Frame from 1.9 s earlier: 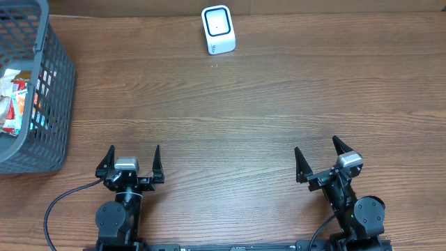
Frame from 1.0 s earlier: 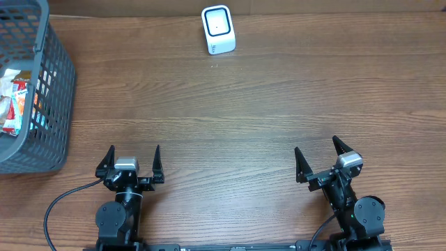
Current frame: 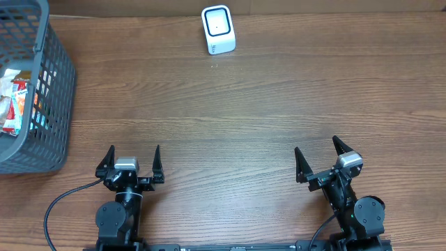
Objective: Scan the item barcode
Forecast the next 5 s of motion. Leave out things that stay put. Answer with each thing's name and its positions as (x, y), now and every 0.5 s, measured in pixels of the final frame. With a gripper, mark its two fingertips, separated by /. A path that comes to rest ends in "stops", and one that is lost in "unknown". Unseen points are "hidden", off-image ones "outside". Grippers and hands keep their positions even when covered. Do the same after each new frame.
robot's left gripper: (117, 147)/(155, 148) (117, 147)/(155, 148) (117, 147)/(155, 148) (117, 147)/(155, 148) (117, 147)/(155, 148) (117, 147)/(155, 148) (116, 147)/(155, 147) (104, 138)/(147, 138) (8, 133)/(81, 121) outside/(71, 45) (55, 37)/(109, 47)

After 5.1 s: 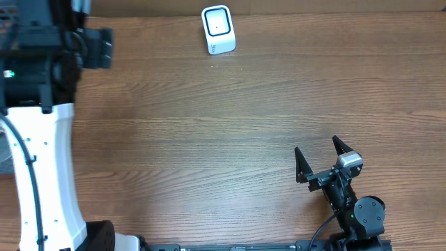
teal and orange packet bundle: hidden (25, 106) (25, 106) (25, 106) (25, 106) (25, 106) (25, 106) hidden hidden (67, 24) (125, 41)
robot's left gripper: (44, 32)/(98, 40) outside outside/(16, 93) (2, 116)/(35, 101) (18, 120)/(49, 106) (23, 128)/(54, 115) (33, 125)/(49, 118) (18, 111)/(34, 104) outside (17, 39)/(37, 24) (133, 41)/(154, 35)

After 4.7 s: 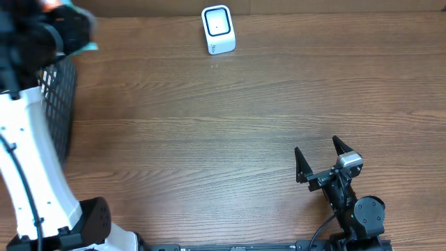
teal and orange packet bundle: (67, 24) (163, 53) (245, 83) (257, 101) stops
robot's left gripper: (66, 36)/(87, 24) (175, 50)/(195, 48) (239, 92)/(257, 94) (249, 108)/(265, 111) (240, 108)/(272, 113) (242, 90)/(275, 96) (193, 35)/(230, 46) outside outside outside/(28, 97) (10, 122)/(44, 111)

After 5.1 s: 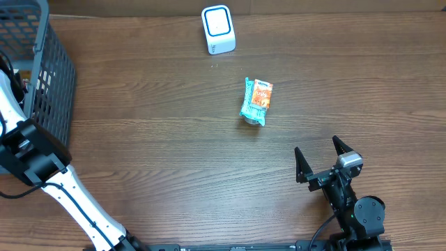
beige and brown snack pouch: (21, 98) (20, 96) (19, 94) (21, 94) (22, 94) (25, 91) (29, 88) (34, 87) (34, 93) (35, 99) (35, 100)
red stick packet: hidden hidden hidden hidden hidden (40, 115) (40, 116) (33, 116) (19, 108) (4, 100) (0, 86)
robot's left gripper: (13, 125)/(47, 114) (25, 124)/(37, 121) (31, 117)/(31, 117) (18, 98)/(18, 98) (14, 103)/(24, 97) (16, 120)/(45, 102) (23, 123)/(50, 107) (39, 116)/(40, 115) (39, 112)/(40, 111) outside outside

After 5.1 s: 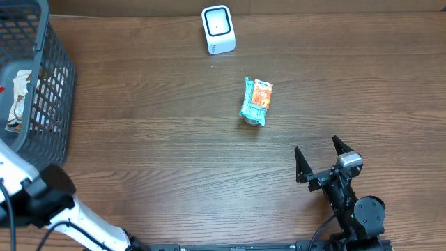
beige and brown snack pouch: (35, 100) (35, 100) (36, 100) (42, 102) (41, 101) (38, 100) (36, 99) (19, 92) (2, 70) (70, 61) (143, 96)
red stick packet: (0, 82) (14, 97) (27, 107) (30, 110) (31, 111) hidden hidden hidden hidden (77, 85) (135, 110)
robot's left gripper: outside (18, 92)/(18, 92) (14, 105)/(42, 90) (17, 101)/(50, 92) (19, 106)/(51, 96) (27, 114)/(57, 104) (40, 107)/(41, 106) (29, 98)/(30, 98) outside (67, 58)/(68, 58) (161, 97)/(162, 97)

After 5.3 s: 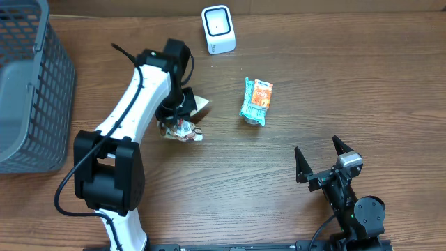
beige and brown snack pouch: (182, 119) (189, 130) stops
red stick packet: (171, 125) (162, 128) (158, 129) stops
robot's left gripper: (180, 119)/(182, 119) (163, 129)/(196, 121) (141, 99)/(173, 87) (134, 88)/(166, 75) (100, 91)/(130, 75) (90, 95)/(120, 77) stops
robot's right gripper: (298, 150)/(333, 138) (298, 150)/(333, 138) (298, 150)/(333, 138) (298, 150)/(333, 138) (298, 150)/(333, 138) (298, 150)/(333, 138) (298, 150)/(333, 138) (298, 150)/(333, 138) (303, 146)/(340, 137) (308, 142)/(346, 135) (304, 144)/(343, 128)

